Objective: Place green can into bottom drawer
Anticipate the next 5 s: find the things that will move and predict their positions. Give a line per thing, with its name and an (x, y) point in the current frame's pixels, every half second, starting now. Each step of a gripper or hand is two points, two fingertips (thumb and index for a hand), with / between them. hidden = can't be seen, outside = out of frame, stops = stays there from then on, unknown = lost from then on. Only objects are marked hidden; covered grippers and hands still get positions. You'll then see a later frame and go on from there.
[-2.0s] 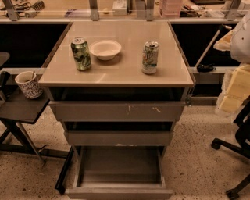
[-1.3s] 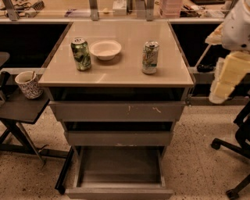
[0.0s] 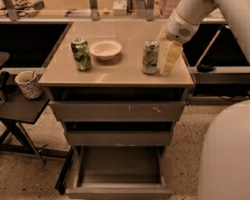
orange drink bottle: hidden hidden hidden hidden hidden (244, 60) (237, 61) stops
robot gripper: (164, 73)/(157, 40) (160, 73)/(157, 42) (152, 71)/(150, 42) (144, 64)/(142, 35) (134, 49)/(130, 14) (108, 52)/(105, 20) (96, 53)/(94, 22) (94, 59)/(92, 28) (90, 63)/(88, 33) (85, 65)/(84, 37) (81, 68)/(80, 42)
human hand: outside outside outside outside outside (243, 62)/(237, 60) (237, 64)/(231, 61) outside outside outside outside

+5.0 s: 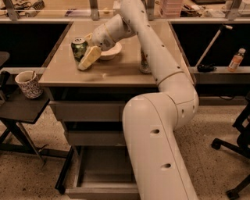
green can: (81, 54) (81, 55) (81, 54) (90, 44) (94, 27) (94, 15) (95, 22) (98, 59) (101, 96) (103, 121) (104, 126)
black office chair: (240, 150) (240, 150) (240, 150) hidden hidden (240, 150) (240, 150) (239, 159) (239, 168) (238, 173) hidden
robot gripper: (81, 68)/(80, 42) (79, 63)/(80, 44) (79, 62)/(80, 45) (87, 53)/(89, 35) (88, 34)/(92, 18) (86, 21)/(92, 6) (86, 32)/(93, 11) (90, 70)/(96, 49) (94, 108)/(100, 87) (97, 135)/(102, 114) (98, 139)/(104, 118)

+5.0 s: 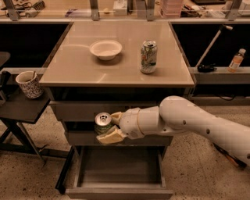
green can: (104, 126) (107, 157) (110, 170) (113, 174) (117, 173) (120, 170) (119, 162) (122, 161) (124, 159) (128, 158) (136, 163)
robot gripper: (98, 139)/(104, 118) (101, 169)/(107, 148) (105, 181)/(110, 161) (109, 185)/(114, 166) (113, 183)/(119, 165) (116, 178)/(122, 161) (116, 171)/(122, 155) (117, 168)/(125, 154) (119, 165)/(127, 153) (123, 165)/(131, 154) (130, 170)/(139, 159)

